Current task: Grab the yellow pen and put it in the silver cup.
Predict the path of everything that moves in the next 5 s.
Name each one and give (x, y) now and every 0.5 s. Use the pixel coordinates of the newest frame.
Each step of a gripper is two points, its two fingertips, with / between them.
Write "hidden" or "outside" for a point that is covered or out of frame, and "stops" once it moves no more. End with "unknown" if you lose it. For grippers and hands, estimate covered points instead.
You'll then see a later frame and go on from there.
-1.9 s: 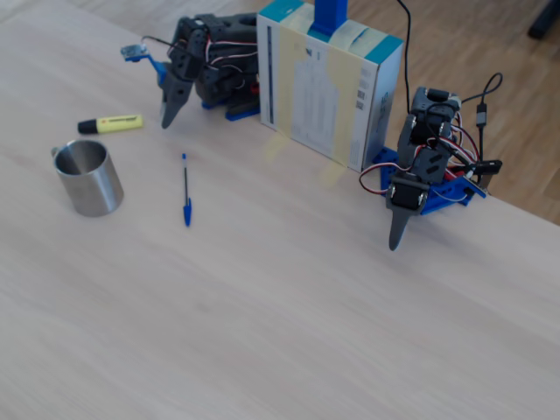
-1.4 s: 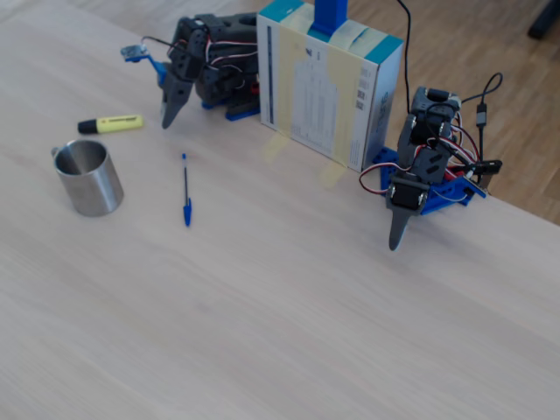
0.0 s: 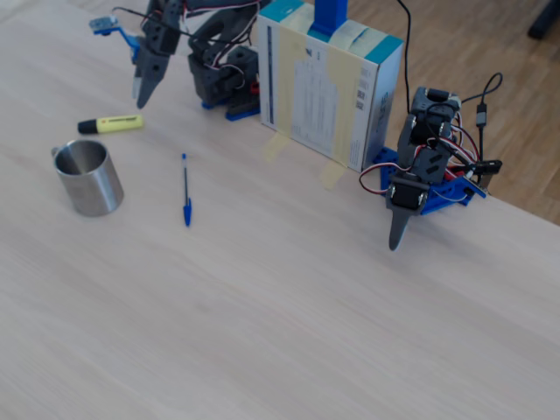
gripper: (127, 111)/(133, 108) (108, 111)/(116, 109) (93, 106)/(102, 105) (91, 100)/(101, 99) (98, 109)/(109, 106) (103, 124)/(114, 119) (102, 130)/(114, 125) (106, 135)/(118, 129) (109, 137)/(121, 131) (109, 137)/(121, 131) (108, 136)/(114, 133)

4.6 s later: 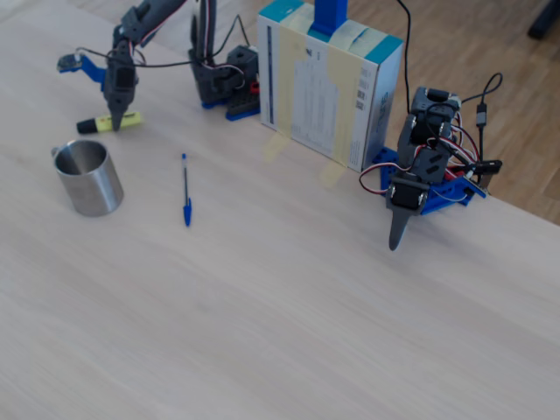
yellow highlighter with black cap: (109, 123) (109, 123) (109, 124) (111, 124) (105, 121) (98, 116) (95, 106) (87, 104) (75, 102) (65, 99) (61, 96)
gripper: (109, 137)/(120, 131) (108, 136)/(114, 133) (107, 136)/(114, 132) (108, 136)/(115, 132) (100, 131)/(107, 128) (92, 125)/(98, 122) (89, 114)/(95, 113) (83, 111)/(88, 111) (65, 105)/(69, 106) (59, 99)/(60, 102) (60, 98)/(60, 103)

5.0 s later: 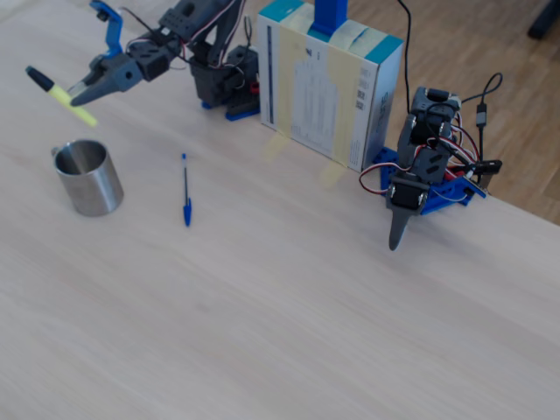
yellow highlighter with black cap: (61, 96) (64, 103) (68, 110) (70, 116) (62, 126) (54, 140) (55, 151) (58, 160) (60, 162) (68, 168) (75, 174)
gripper: (60, 98)/(60, 103) (69, 108)/(67, 111) (70, 118)/(68, 120) (71, 120)/(69, 122) (64, 131)/(62, 133) (55, 146)/(53, 147) (56, 159)/(55, 159) (60, 167)/(59, 167) (60, 167)/(59, 167) (60, 168)/(56, 166) (62, 165)/(60, 164)

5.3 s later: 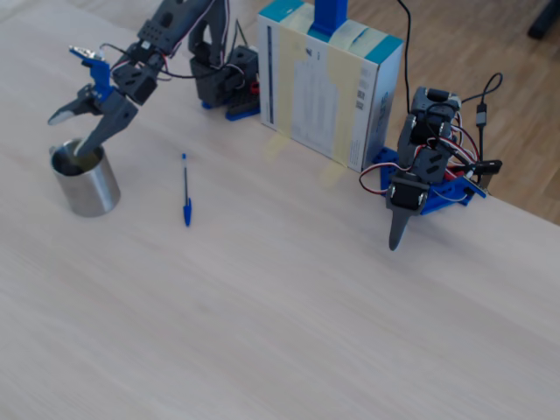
gripper: (67, 152)/(64, 152) (77, 127)/(73, 131) (89, 114)/(84, 119) (105, 104)/(97, 111) (117, 114)/(108, 122) (127, 126)/(122, 130) (143, 138)/(140, 137) (162, 145)/(161, 138) (175, 145)/(175, 140) (185, 147)/(185, 147) (188, 148)/(188, 148)

